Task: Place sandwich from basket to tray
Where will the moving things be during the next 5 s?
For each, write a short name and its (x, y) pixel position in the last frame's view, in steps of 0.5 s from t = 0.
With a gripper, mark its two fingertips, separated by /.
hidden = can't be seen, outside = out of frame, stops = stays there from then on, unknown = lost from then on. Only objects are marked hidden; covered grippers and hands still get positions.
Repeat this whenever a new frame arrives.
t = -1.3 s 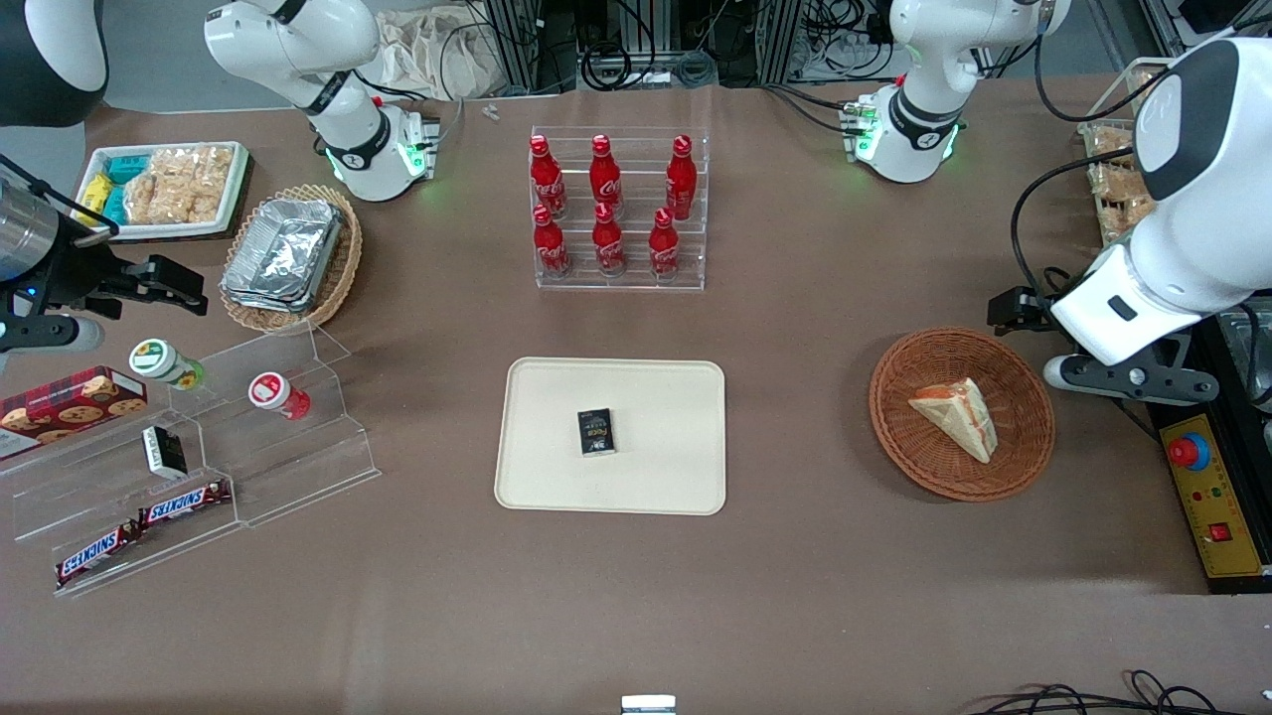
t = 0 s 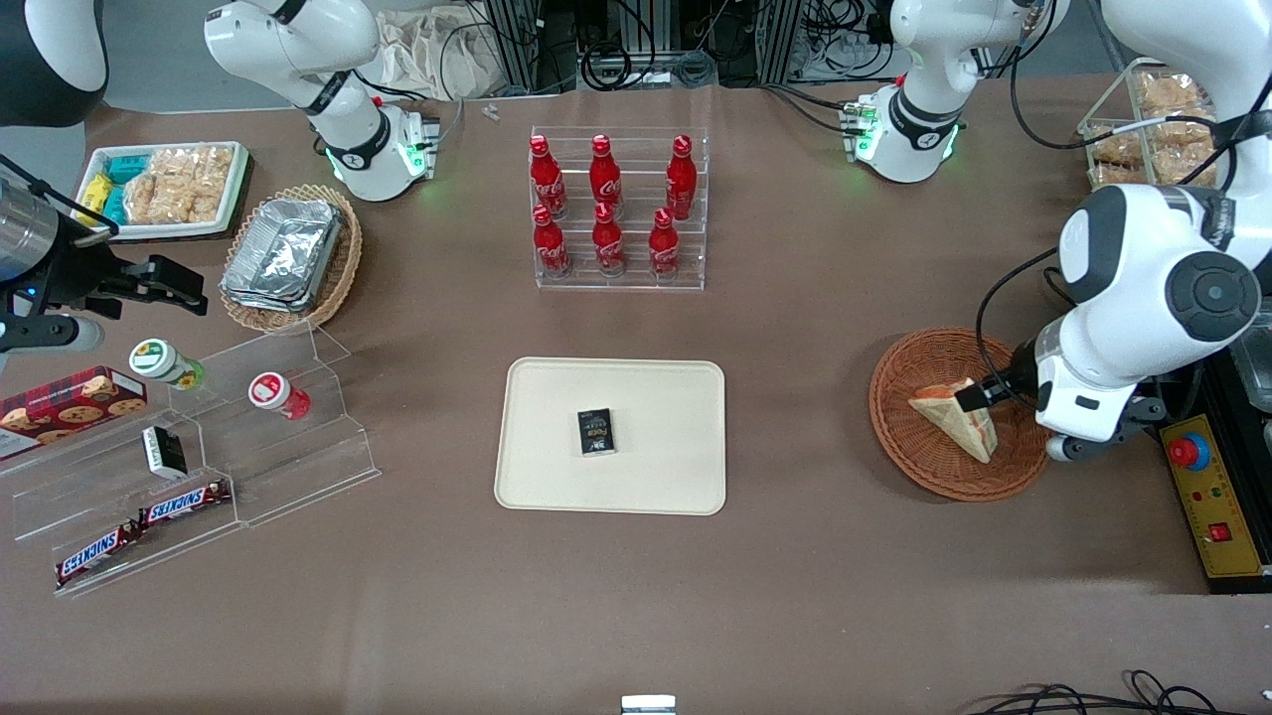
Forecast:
wrapped triangular sandwich: (958, 415) (958, 415) (958, 416) (963, 423) (967, 430) (937, 417) (908, 405) hidden hidden hidden hidden
right gripper: (1036, 429)/(1079, 425) (1015, 429)/(1049, 416) (995, 429)/(1021, 408) (990, 436)/(1011, 416) (985, 442)/(1001, 424) (953, 430)/(975, 419) (884, 426)/(912, 421) (748, 452)/(774, 450) (703, 464)/(727, 462) (690, 463)/(715, 461) (677, 461)/(703, 459)

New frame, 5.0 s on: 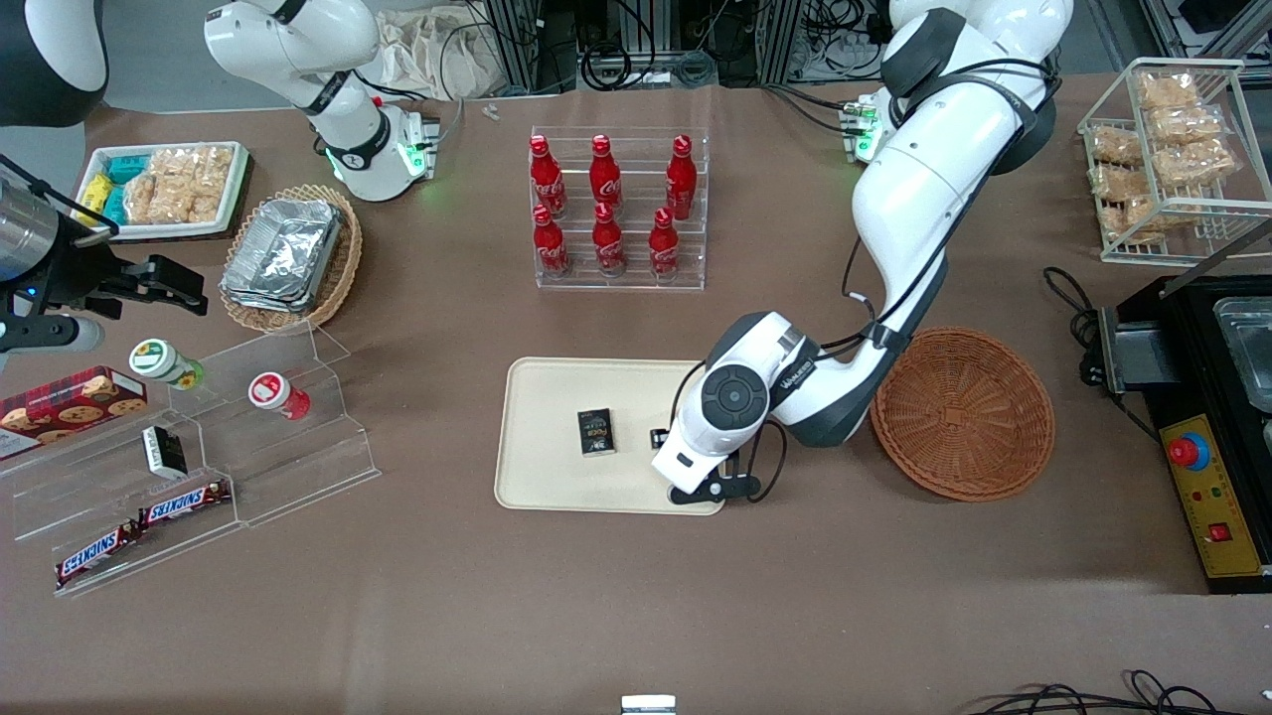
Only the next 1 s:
right gripper: (676, 461)/(702, 459) (784, 452)/(828, 446) (892, 443)/(954, 432)

